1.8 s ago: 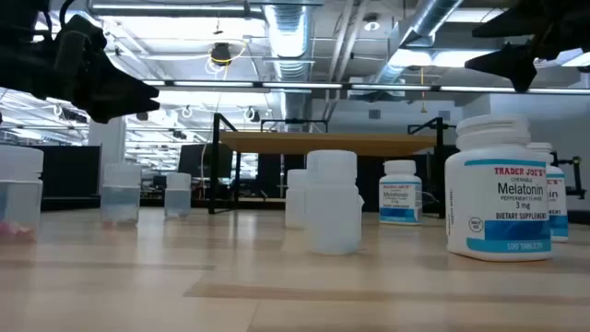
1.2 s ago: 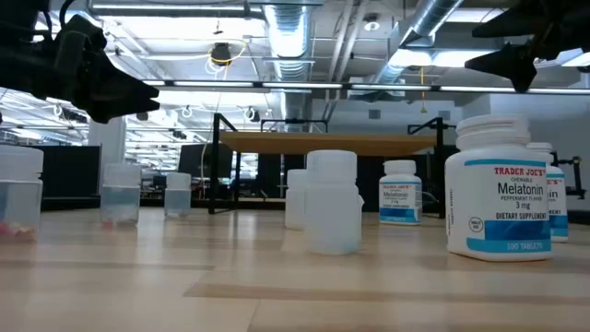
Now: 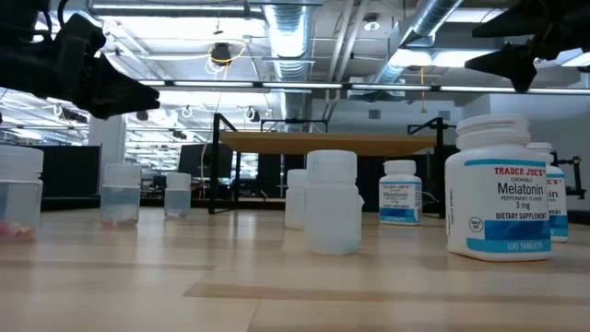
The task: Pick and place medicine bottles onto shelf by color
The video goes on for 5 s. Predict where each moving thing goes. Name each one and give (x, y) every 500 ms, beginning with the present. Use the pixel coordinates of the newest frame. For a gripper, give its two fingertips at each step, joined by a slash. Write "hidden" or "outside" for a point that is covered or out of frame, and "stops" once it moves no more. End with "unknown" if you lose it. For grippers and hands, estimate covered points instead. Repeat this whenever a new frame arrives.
robot's right gripper: (471, 34)/(464, 66) (471, 35)/(464, 65) (470, 28)/(462, 57) (468, 15)/(459, 47) (419, 35)/(420, 56) (372, 81)/(371, 94) (346, 153)/(347, 157) (343, 180)/(342, 181) (339, 184)/(339, 184) (338, 183)/(339, 184) (334, 164)/(336, 166)

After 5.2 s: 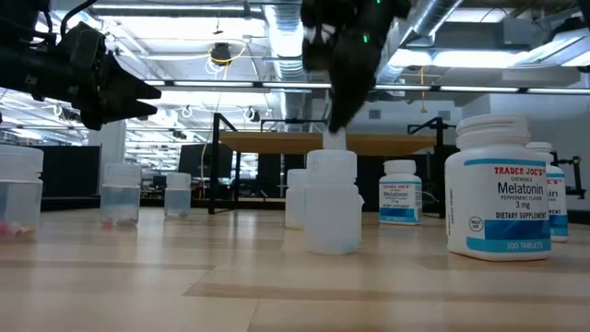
small white plastic bottle: (335, 148) (324, 95) (352, 115) (346, 125) stops
robot's right gripper: (330, 130)/(330, 133) (324, 82)/(325, 85) (348, 105)/(351, 108) (342, 114)/(346, 117) (339, 112)/(346, 118) (346, 84)/(353, 93) (372, 53)/(365, 71) (385, 40)/(369, 63) (336, 53)/(329, 77) (298, 122)/(300, 135) (289, 156)/(293, 164)

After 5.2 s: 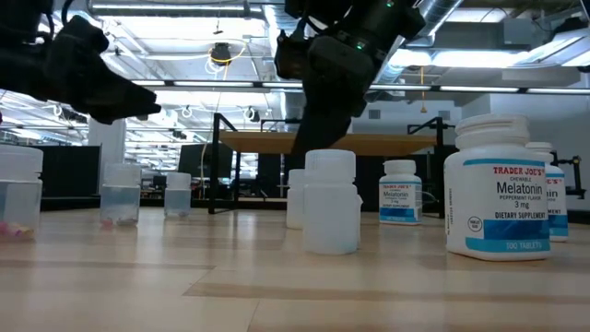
small white plastic bottle: (301, 199) (301, 199) (299, 189) (310, 115) (327, 78) (346, 103) (349, 113) (348, 116) (345, 120) stops
robot's right gripper: (291, 157)/(295, 165) (296, 176)/(299, 181) (296, 181)/(298, 184) (308, 96)/(306, 103) (325, 54)/(326, 60) (342, 99)/(349, 100) (342, 103)/(350, 104) (341, 111)/(350, 112) (338, 111)/(351, 112) (337, 111)/(352, 111) (345, 112)/(359, 112)

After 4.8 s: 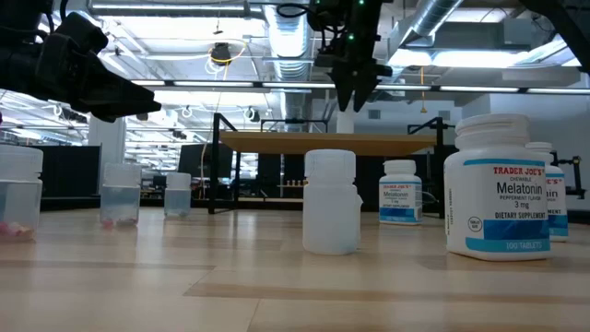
robot's right gripper: (342, 112)/(356, 112) (351, 113)/(365, 113) (360, 97)/(373, 101) (319, 18)/(325, 41) outside outside/(277, 24) (315, 113)/(319, 130) (323, 122)/(327, 137) (330, 128)/(323, 139) (328, 137)/(320, 146) (329, 135)/(319, 145)

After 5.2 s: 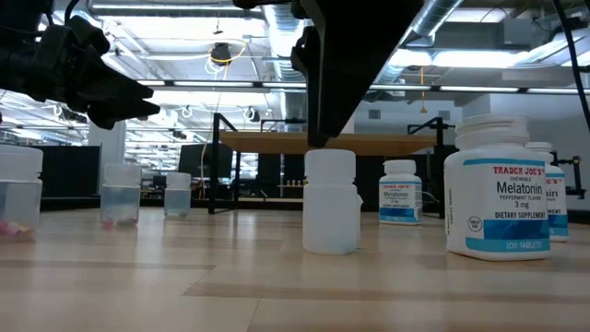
small white plastic bottle: (332, 202) (331, 202) (326, 201) (323, 166) (325, 64) (350, 80) (358, 106) (353, 116) stops
robot's left gripper: (159, 110)/(151, 97) (159, 110)/(151, 97) (159, 110)/(151, 97) (159, 110)/(151, 97) (158, 110)/(151, 97) (158, 110)/(150, 96) (161, 101)/(151, 93) stops
robot's right gripper: (330, 135)/(319, 145) (334, 165)/(322, 168) (333, 187)/(324, 186) (331, 168)/(329, 168) (321, 40)/(321, 47) (358, 79)/(360, 82) (354, 100)/(360, 103) (348, 113)/(354, 116) (344, 113)/(354, 117) (346, 111)/(357, 116) (341, 83)/(352, 90)

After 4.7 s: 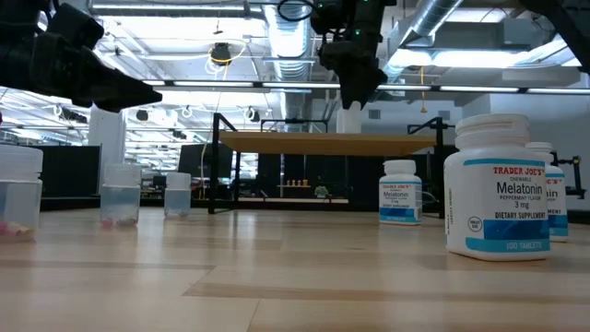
robot's right gripper: (346, 109)/(357, 114) (347, 65)/(359, 73) (375, 3)/(381, 19) (481, 21)/(487, 37) (509, 68)/(510, 83) (502, 104)/(508, 114) (510, 97)/(521, 113) (527, 143)/(533, 145) (519, 151)/(526, 153) (519, 159)/(525, 159) (527, 158)/(532, 159)

